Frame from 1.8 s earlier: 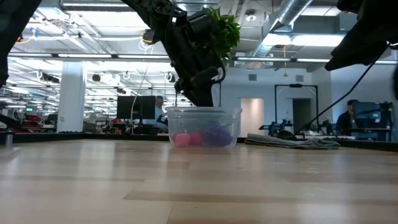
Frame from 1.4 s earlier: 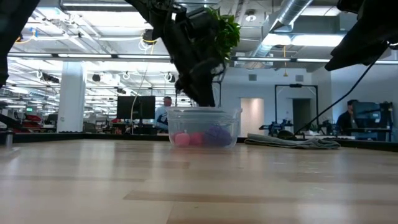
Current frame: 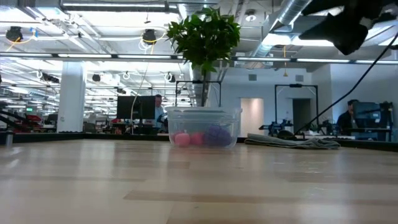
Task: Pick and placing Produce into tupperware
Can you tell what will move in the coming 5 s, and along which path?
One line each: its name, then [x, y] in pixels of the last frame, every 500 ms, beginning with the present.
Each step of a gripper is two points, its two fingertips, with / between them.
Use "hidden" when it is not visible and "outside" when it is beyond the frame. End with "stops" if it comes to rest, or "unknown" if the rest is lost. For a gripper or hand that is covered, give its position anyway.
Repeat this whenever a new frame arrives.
robot's left gripper: outside outside outside [123, 2]/outside [121, 9]/outside [118, 17]/outside [117, 19]/[109, 1] [117, 20]/[109, 1] [116, 21]/[108, 3] stops
robot's right gripper: [304, 13]/[301, 39] outside/[282, 6] outside outside outside outside outside outside outside outside outside

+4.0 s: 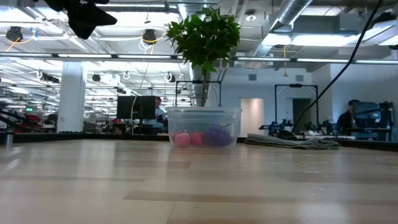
robot's left gripper: [116, 21]/[108, 3] [115, 23]/[108, 5] [115, 23]/[108, 5] [114, 26]/[106, 9] [113, 28]/[105, 12] stops
robot's right gripper: outside outside outside outside outside outside outside outside outside outside [382, 160]/[380, 157]

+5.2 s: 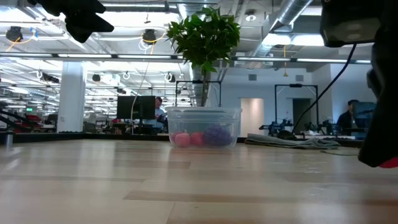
red toy cherry: [387, 154] [378, 149] [369, 144] [324, 81] [281, 24] [261, 13] [243, 14] [219, 20] [205, 41] [194, 68] [187, 93]
robot's right gripper: [367, 158]/[366, 156] [351, 153]/[353, 152] [344, 148]/[347, 148] [305, 88]/[312, 95] [266, 24]/[276, 36] [249, 12]/[260, 21] [232, 13]/[243, 21] [210, 18]/[220, 26] [197, 40]/[206, 45] [186, 64]/[193, 68] [178, 97]/[185, 101]

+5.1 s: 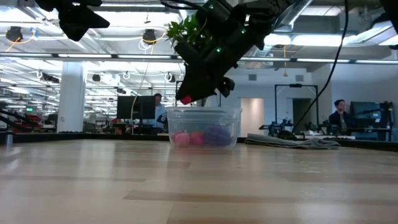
red toy cherry: [185, 98] [195, 106] [192, 119] [188, 130] stops
robot's left gripper: [109, 24]/[101, 5] [109, 24]/[101, 5] [109, 24]/[101, 5] [109, 24]/[101, 5] [111, 23]/[103, 5] [112, 21]/[104, 4] [112, 21]/[103, 5] [113, 22]/[105, 6] [113, 22]/[106, 6] [113, 24]/[106, 9] [111, 29]/[105, 14]
robot's right gripper: [178, 98]/[185, 102] [187, 106]/[194, 109] [189, 108]/[196, 111] [187, 105]/[198, 110] [202, 69]/[211, 75] [231, 48]/[240, 56] [292, 9]/[296, 30] outside/[364, 33] outside outside outside

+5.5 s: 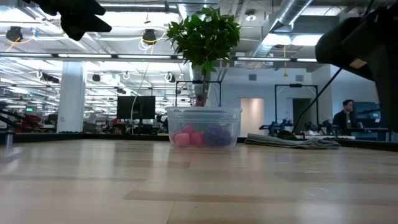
robot's right gripper: outside/[391, 126] outside outside outside outside outside outside outside outside stops

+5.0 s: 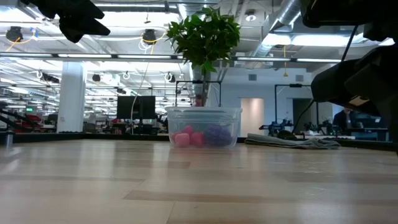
red toy strawberry: hidden hidden [384, 172] [326, 161] [237, 136] [164, 109] [134, 68] [162, 35] [191, 34] [205, 47] [207, 69]
robot's left gripper: [109, 32]/[104, 18] [109, 32]/[104, 18] [109, 32]/[103, 18] [109, 32]/[103, 17] [108, 32]/[101, 16] [106, 33]/[99, 17] [93, 42]/[85, 26] [82, 39]/[75, 23] stops
robot's right gripper: outside outside outside [340, 157]/[316, 166] [226, 132]/[228, 143] [162, 102]/[171, 115] [131, 61]/[139, 76] [158, 29]/[163, 41] [195, 22]/[198, 33] [204, 45]/[208, 52] [205, 66]/[210, 71]

